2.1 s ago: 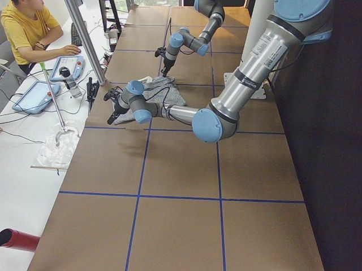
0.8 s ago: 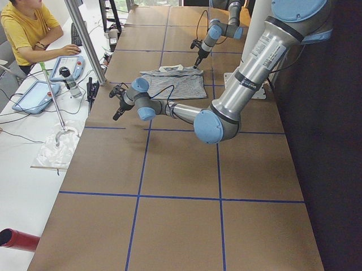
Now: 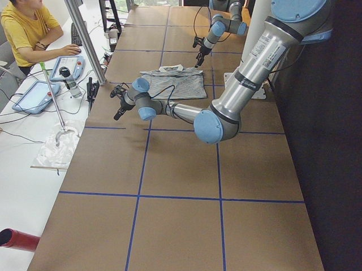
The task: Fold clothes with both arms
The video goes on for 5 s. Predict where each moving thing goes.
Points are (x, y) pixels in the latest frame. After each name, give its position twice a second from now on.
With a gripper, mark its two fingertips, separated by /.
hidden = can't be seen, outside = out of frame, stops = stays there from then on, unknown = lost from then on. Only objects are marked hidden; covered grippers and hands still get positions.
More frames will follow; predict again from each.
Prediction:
robot's right gripper: (196, 68)/(197, 60) (202, 71)/(200, 64) (205, 73)/(203, 69) (205, 74)/(203, 71) (204, 74)/(202, 71) (201, 72)/(201, 72) (199, 70)/(199, 70) (199, 72)/(199, 71) stops

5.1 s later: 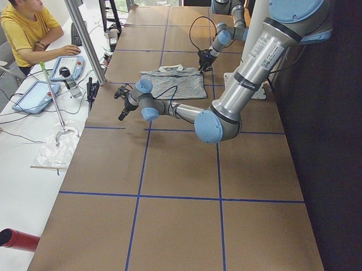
robot's right gripper: (200, 74)/(199, 71) (201, 74)/(199, 72) (201, 74)/(199, 72) (196, 69)/(196, 69) (198, 65)/(198, 65) (203, 67)/(202, 64) (196, 63)/(194, 59) (185, 66)/(183, 59) (184, 69)/(182, 60) stops

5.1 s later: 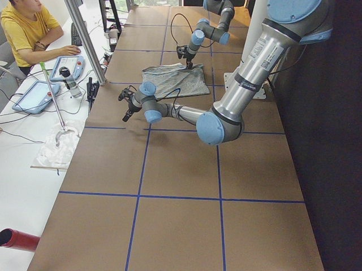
robot's left gripper: (124, 121)/(131, 111) (125, 121)/(132, 111) (125, 121)/(132, 111) (125, 119)/(132, 110) (125, 119)/(132, 110) (125, 120)/(132, 110) (125, 120)/(132, 111) (125, 120)/(132, 111) (126, 120)/(133, 111) (133, 113)/(139, 103) (160, 100)/(163, 87)
robot's right gripper: (187, 69)/(184, 59) (185, 66)/(182, 56) (182, 60)/(179, 50) (177, 62)/(175, 52) (172, 70)/(170, 60) (171, 72)/(170, 62) (172, 72)/(171, 62) (170, 69)/(169, 59) (166, 61)/(165, 51) (169, 54)/(167, 45) (177, 49)/(177, 42)

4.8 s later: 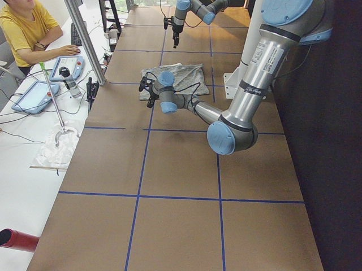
robot's left gripper: (148, 105)/(152, 93) (178, 91)/(180, 79) (197, 90)/(195, 82) (203, 94)/(201, 89) (207, 95)/(205, 89) stops
robot's right gripper: (175, 49)/(174, 41) (179, 50)/(180, 45) (180, 51)/(183, 47) stops

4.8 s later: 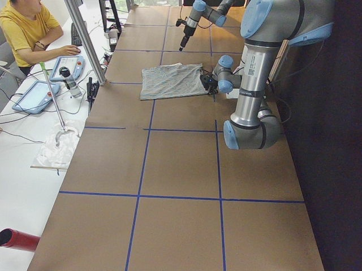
striped shirt: (174, 81) (174, 81) (174, 81) (174, 81) (173, 81) (173, 81) (173, 81) (173, 81) (172, 81) (176, 80) (183, 78)
robot's left gripper: (208, 94)/(206, 90) (207, 94)/(206, 91) (207, 92)/(207, 92) (207, 91)/(207, 91) (207, 90)/(207, 90) (207, 90)/(207, 90) (207, 90)/(207, 90) (207, 90)/(207, 90) (207, 86)/(207, 86) (205, 83)/(204, 83) (208, 70)/(208, 70)
robot's right gripper: (180, 52)/(183, 48) (180, 52)/(183, 48) (182, 54)/(185, 50) (189, 63)/(194, 59) (193, 68)/(198, 64) (194, 70)/(199, 66) (196, 71)/(200, 68) (197, 71)/(199, 69) (196, 70)/(196, 70) (196, 68)/(196, 68) (205, 56)/(206, 55)

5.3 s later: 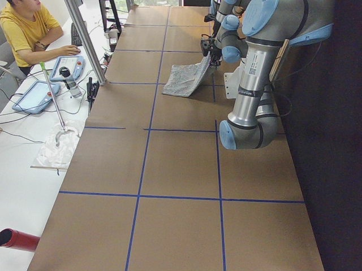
striped shirt: (187, 77) (186, 80) (185, 79) (183, 79) (181, 80) (180, 80) (180, 80) (179, 79) (176, 78) (172, 77) (170, 76)
robot's left gripper: (210, 65)/(210, 65) (196, 69)/(196, 69) (176, 72)/(176, 71) (166, 82)/(166, 82) (163, 87)/(163, 87) (162, 89)/(162, 87) (157, 93)/(159, 83) stops
robot's right gripper: (211, 51)/(211, 51) (207, 56)/(208, 56) (192, 59)/(192, 59) (178, 66)/(179, 66) (173, 70)/(173, 70) (171, 70)/(172, 69) (170, 66)/(174, 62) (175, 70)/(179, 64) (175, 76)/(178, 68) (166, 74)/(170, 66) (154, 64)/(158, 56)

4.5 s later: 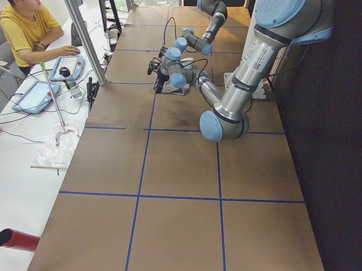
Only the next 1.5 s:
robot's left gripper: (157, 93)/(160, 83) (158, 94)/(160, 83) (164, 92)/(166, 81) (168, 92)/(170, 82)
robot's right gripper: (166, 74)/(169, 66) (154, 64)/(158, 56) (156, 55)/(160, 48) (158, 54)/(162, 47)

